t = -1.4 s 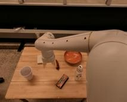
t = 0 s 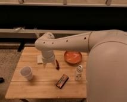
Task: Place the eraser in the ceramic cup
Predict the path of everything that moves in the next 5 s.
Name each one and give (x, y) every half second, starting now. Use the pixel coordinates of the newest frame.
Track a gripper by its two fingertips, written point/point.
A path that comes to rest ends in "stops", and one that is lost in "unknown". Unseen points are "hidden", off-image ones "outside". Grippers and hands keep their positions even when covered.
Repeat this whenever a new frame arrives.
robot's right gripper: (44, 68)/(57, 66) (44, 68)/(57, 66) (44, 68)/(57, 66) (45, 68)/(57, 67) (50, 74)/(62, 74) (55, 77)/(67, 79) (59, 78)/(70, 81) (59, 77)/(69, 81) (58, 77)/(68, 81) (61, 79)/(66, 81) (64, 77)/(65, 77)

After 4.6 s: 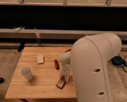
black and orange eraser: (62, 82) (63, 78) (56, 68) (44, 62) (31, 62) (22, 63) (22, 64) (24, 64) (24, 66) (25, 69) (25, 72)
robot's right gripper: (62, 79)/(66, 81) (64, 76)/(65, 76) (58, 64)/(59, 64) (44, 57)/(45, 57) (30, 56)/(31, 56) (22, 59)/(24, 59) (22, 60)/(23, 60) (23, 61)/(25, 60) (18, 64)/(29, 61) (16, 65)/(32, 61) (18, 64)/(34, 60)

